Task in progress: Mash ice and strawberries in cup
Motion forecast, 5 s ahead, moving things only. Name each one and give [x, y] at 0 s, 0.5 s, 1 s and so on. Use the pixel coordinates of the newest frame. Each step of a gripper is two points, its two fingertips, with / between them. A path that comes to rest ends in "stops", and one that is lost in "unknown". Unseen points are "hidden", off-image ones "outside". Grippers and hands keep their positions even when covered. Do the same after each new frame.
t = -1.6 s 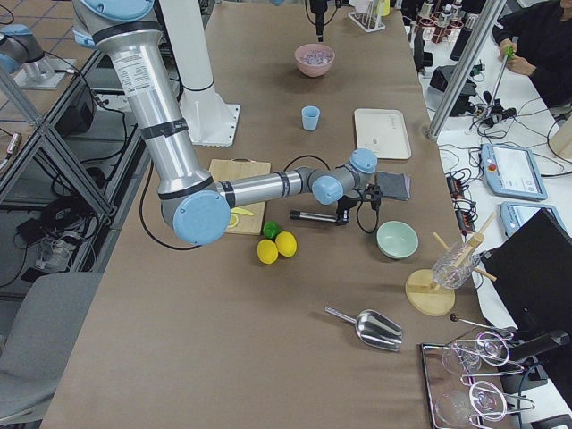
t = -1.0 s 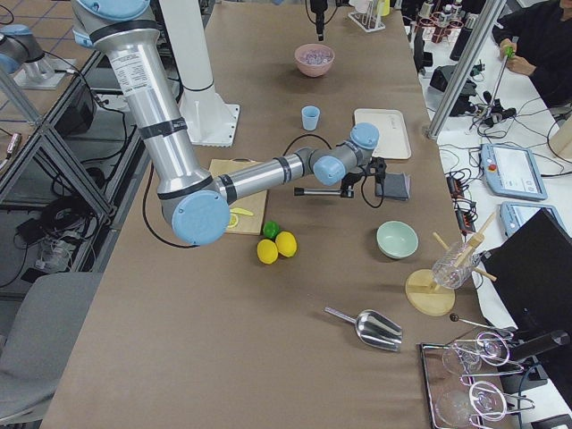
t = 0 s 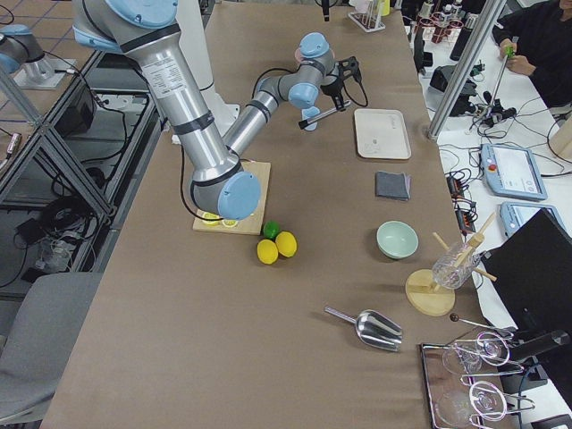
steel muddler with black tip: [324, 114] [316, 100] [313, 91] [318, 94] [321, 96] [320, 101] [321, 96] [322, 92] [322, 92] [320, 101] [321, 102]
robot's right gripper: [342, 104]/[343, 109] [333, 81]/[335, 86] [330, 72]/[332, 77] [338, 73]/[341, 78] [336, 79]/[338, 84] [334, 83]/[336, 88] [333, 85]/[335, 90] [334, 70]/[337, 75] [335, 72]/[338, 77] [331, 84]/[334, 88] [330, 88]/[333, 92]

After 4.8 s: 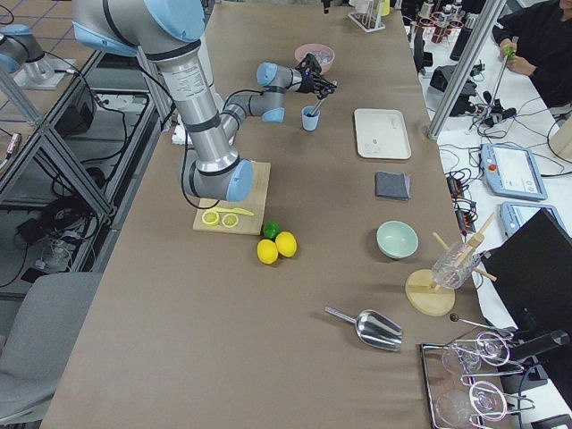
steel muddler with black tip: [318, 105] [324, 97] [330, 89] [332, 103] [331, 134] [331, 164] [331, 186] [331, 207] [331, 222] [331, 224] [330, 226]
robot's right gripper: [331, 87]/[334, 92] [330, 88]/[333, 93] [338, 73]/[342, 77] [352, 70]/[356, 74] [356, 119]/[358, 124] [350, 160]/[351, 166] [354, 195]/[355, 201] [352, 214]/[353, 219] [350, 220]/[351, 225] [349, 221]/[350, 227] [350, 216]/[352, 229]

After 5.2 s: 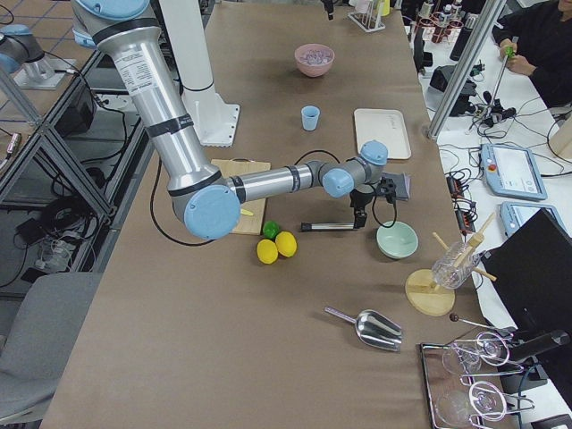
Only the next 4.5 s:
robot's left gripper: [325, 13]/[329, 22] [324, 13]/[326, 22] outside/[326, 8] outside/[318, 0] stops
robot's right gripper: [353, 208]/[356, 227] [365, 193]/[368, 215] [374, 202]/[379, 226] [348, 246]/[354, 274] [321, 261]/[325, 291] [323, 260]/[326, 290] [322, 263]/[326, 293] stops

